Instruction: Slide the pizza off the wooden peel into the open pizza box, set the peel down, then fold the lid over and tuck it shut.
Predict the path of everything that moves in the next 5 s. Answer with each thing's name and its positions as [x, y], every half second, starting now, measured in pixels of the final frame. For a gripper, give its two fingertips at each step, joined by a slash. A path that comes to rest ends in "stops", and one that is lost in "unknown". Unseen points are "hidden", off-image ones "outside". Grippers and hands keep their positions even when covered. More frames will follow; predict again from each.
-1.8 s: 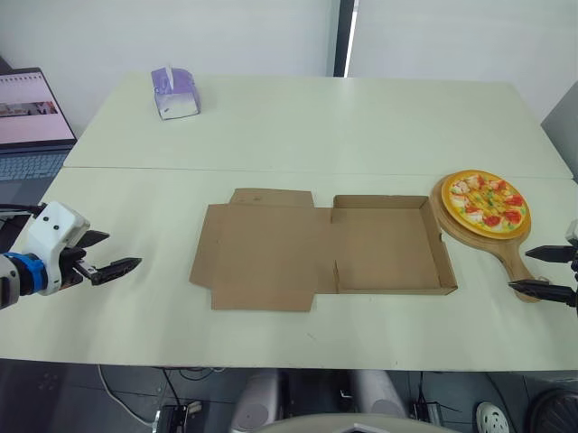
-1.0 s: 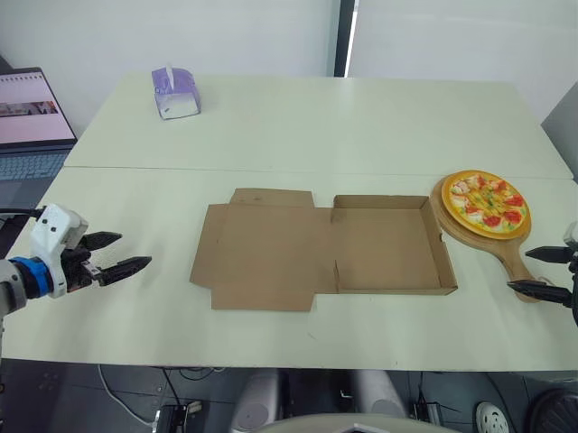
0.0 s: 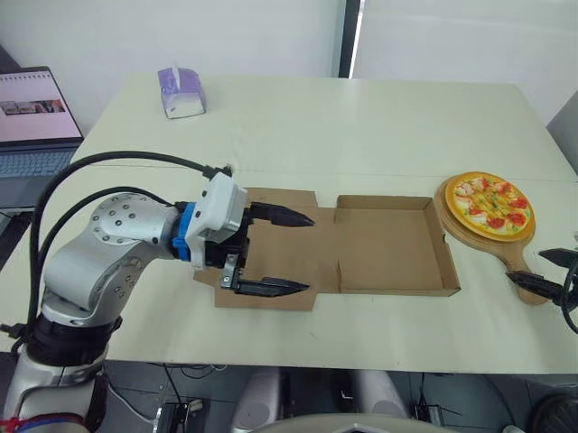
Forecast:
toy pizza: [490, 206] [490, 206] [490, 206] [475, 193] [470, 167] [445, 167] [416, 192] [395, 220] [375, 247] [370, 253] [369, 253]
wooden pizza peel: [490, 224] [490, 224] [490, 224] [476, 210] [470, 185] [450, 185] [441, 186] [448, 175] [454, 163] [474, 139] [484, 164]
left gripper: [314, 223]/[310, 287] [331, 222]/[325, 288] [334, 219]/[329, 286] [331, 211]/[329, 275] [318, 197]/[320, 258] [298, 191]/[303, 248] [290, 194]/[294, 251] [289, 198]/[293, 256] [289, 203]/[291, 262] stops
right gripper: [538, 253]/[506, 274] [503, 262]/[493, 259] [495, 262]/[489, 258] [490, 251]/[485, 248] [493, 228]/[485, 229] [499, 214]/[486, 226] [505, 204]/[492, 223] [513, 190]/[502, 209] [521, 175]/[512, 195] [544, 156]/[531, 178] [552, 178]/[530, 196]

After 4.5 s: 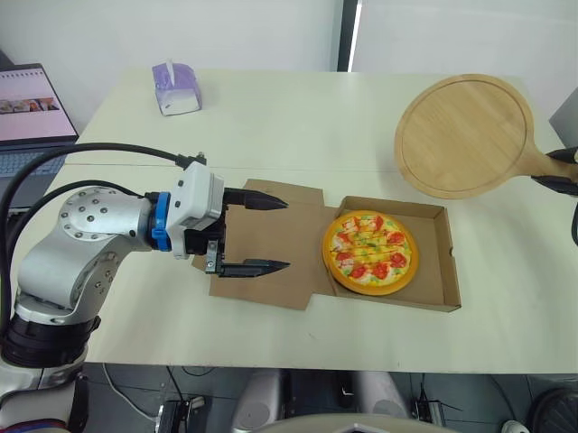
toy pizza: [370, 253] [369, 253] [367, 253] [366, 253] [369, 253] [373, 254] [374, 254] [374, 254] [361, 251] [344, 248] [328, 244]
wooden pizza peel: [474, 139] [484, 164] [494, 189] [504, 215] [508, 224] [512, 226] [513, 226] [513, 226] [513, 225] stops
cardboard pizza box: [325, 248] [324, 248] [323, 248] [322, 248] [325, 248] [329, 247] [330, 247] [329, 246] [322, 234] [315, 219] [307, 205]
left gripper: [289, 206]/[290, 264] [289, 203]/[293, 262] [290, 201]/[296, 259] [290, 198]/[299, 256] [175, 248]/[206, 254] [220, 276]/[222, 290] [256, 268]/[250, 299] [264, 277]/[261, 294] [257, 256]/[255, 267] [249, 226]/[246, 234] [240, 196]/[237, 201]
right gripper: [544, 156]/[531, 178] [552, 178]/[530, 196] [561, 201]/[529, 214] [570, 223]/[528, 232] [423, 168]/[410, 215] [387, 184]/[387, 234] [379, 187]/[382, 240] [379, 187]/[382, 239] [383, 200]/[385, 239] [389, 217]/[388, 240] [394, 234]/[391, 240]

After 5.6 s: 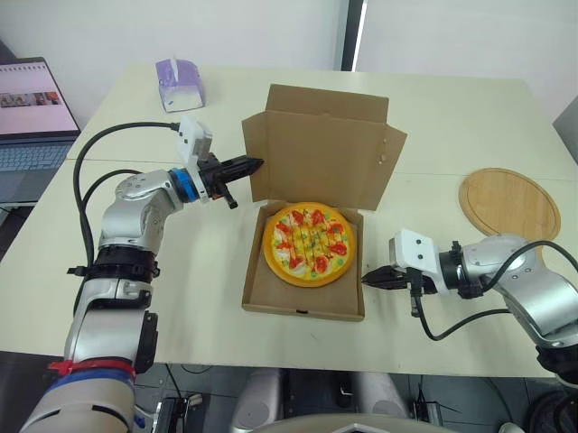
toy pizza: [309, 244] [307, 240] [309, 246] [310, 249] [309, 249] [307, 249] [306, 249] [306, 249] [312, 236] [320, 219] [322, 214]
wooden pizza peel: [513, 217] [517, 219] [515, 218] [514, 217] [512, 217] [509, 217] [508, 216] [508, 216] [506, 215] [503, 213] [502, 212]
cardboard pizza box: [315, 201] [320, 189] [315, 201] [312, 201] [311, 199] [311, 201] [311, 202] [311, 200] [318, 185] [326, 167] [329, 160]
left gripper: [263, 160]/[260, 164] [269, 139]/[266, 143] [258, 156]/[264, 160] [250, 146]/[261, 152] [249, 134]/[258, 140] [251, 134]/[255, 138] [250, 136]/[254, 139] [252, 133]/[256, 135] [262, 119]/[265, 122] [273, 103]/[276, 106] [277, 97]/[280, 100]
right gripper: [364, 277]/[361, 281] [393, 221]/[386, 237] [394, 198]/[376, 225] [386, 187]/[367, 223] [390, 174]/[369, 207] [407, 152]/[379, 177] [391, 143]/[369, 160] [382, 140]/[374, 146] [388, 127]/[384, 130] [397, 111]/[393, 114] [396, 111]/[393, 114]

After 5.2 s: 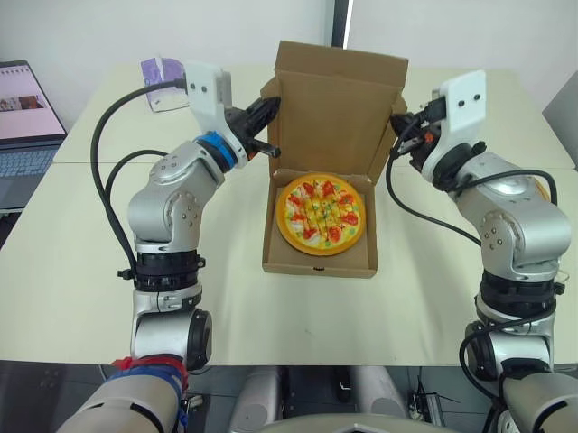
toy pizza: [321, 215] [318, 225] [316, 229] [318, 233] [317, 235] [319, 235] [322, 235] [323, 236] [324, 237] [328, 237] [329, 242]
cardboard pizza box: [328, 160] [324, 177] [323, 193] [325, 216] [326, 229] [322, 194] [320, 207] [321, 207] [322, 207] [321, 207] [303, 216]
left gripper: [277, 97]/[280, 101] [271, 123]/[274, 125] [268, 143]/[271, 146] [271, 176]/[274, 178] [274, 199]/[277, 203] [240, 211]/[267, 223] [201, 205]/[237, 216] [214, 222]/[239, 232] [227, 240]/[241, 249] [271, 260]/[274, 264] [301, 282]/[303, 285]
right gripper: [394, 115]/[390, 118] [385, 139]/[382, 141] [380, 158]/[376, 161] [378, 175]/[375, 177] [374, 194]/[370, 197] [386, 204]/[354, 223] [394, 198]/[362, 221] [399, 205]/[379, 219] [404, 212]/[397, 216] [385, 212]/[382, 214] [363, 205]/[360, 207]

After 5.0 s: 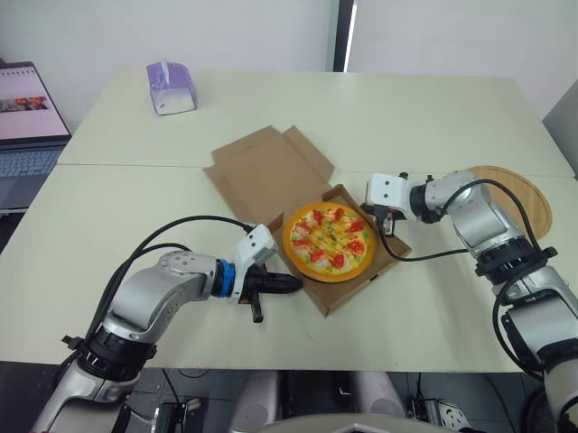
toy pizza: [329, 242] [323, 250] [325, 250] [330, 250] [331, 250] [329, 249] [329, 249] [329, 249] [329, 249] [323, 252] [314, 258]
cardboard pizza box: [303, 216] [281, 228] [282, 226] [287, 226] [287, 226] [285, 225] [285, 223] [286, 223] [287, 223] [291, 219] [296, 213]
left gripper: [301, 282]/[303, 285] [316, 300]/[318, 304] [283, 284]/[284, 287] [201, 254]/[201, 265] [177, 225]/[173, 238] [179, 208]/[176, 222] [180, 208]/[178, 217] [182, 206]/[182, 214] [186, 203]/[185, 210] [201, 186]/[201, 192] [224, 159]/[225, 164]
right gripper: [363, 205]/[360, 207] [340, 199]/[338, 202] [347, 162]/[344, 166] [345, 183]/[340, 216] [342, 189]/[336, 238] [342, 194]/[337, 243] [343, 196]/[338, 246] [350, 184]/[343, 231] [359, 169]/[348, 213] [364, 181]/[353, 217] [365, 213]/[358, 235]

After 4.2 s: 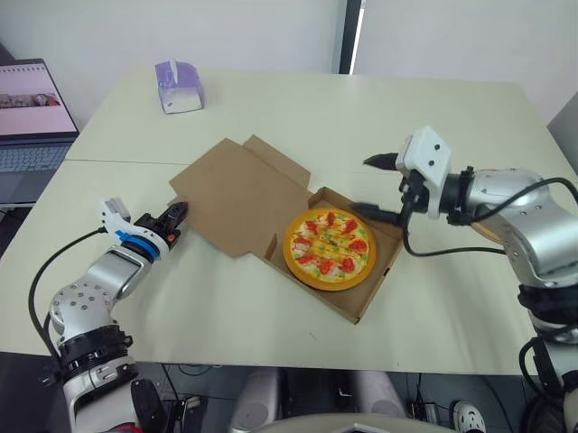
toy pizza: [329, 249] [319, 255] [310, 260] [301, 266] [296, 256] [296, 256] [297, 252] [301, 231] [299, 226] [294, 240] [294, 242]
wooden pizza peel: [510, 217] [510, 217] [509, 217] [508, 216] [506, 215] [505, 214] [505, 214] [503, 212] stops
cardboard pizza box: [287, 223] [293, 217] [299, 211] [304, 205] [302, 190] [302, 189] [304, 186] [308, 160] [306, 158] [299, 179] [294, 193]
left gripper: [187, 202]/[187, 208] [210, 175]/[211, 180] [233, 148]/[235, 152] [256, 121]/[258, 124] [253, 105]/[255, 108] [251, 107]/[254, 110] [254, 103]/[257, 106] [258, 78]/[261, 82] [250, 84]/[253, 87] [245, 114]/[247, 116] [240, 133]/[243, 135]
right gripper: [363, 162]/[350, 206] [365, 194]/[355, 224] [366, 226]/[360, 242] [368, 258]/[365, 261] [396, 155]/[376, 173] [380, 136]/[369, 142] [373, 123]/[368, 126] [378, 100]/[374, 103] [375, 109]/[371, 111] [363, 139]/[359, 142] [353, 158]/[350, 160]

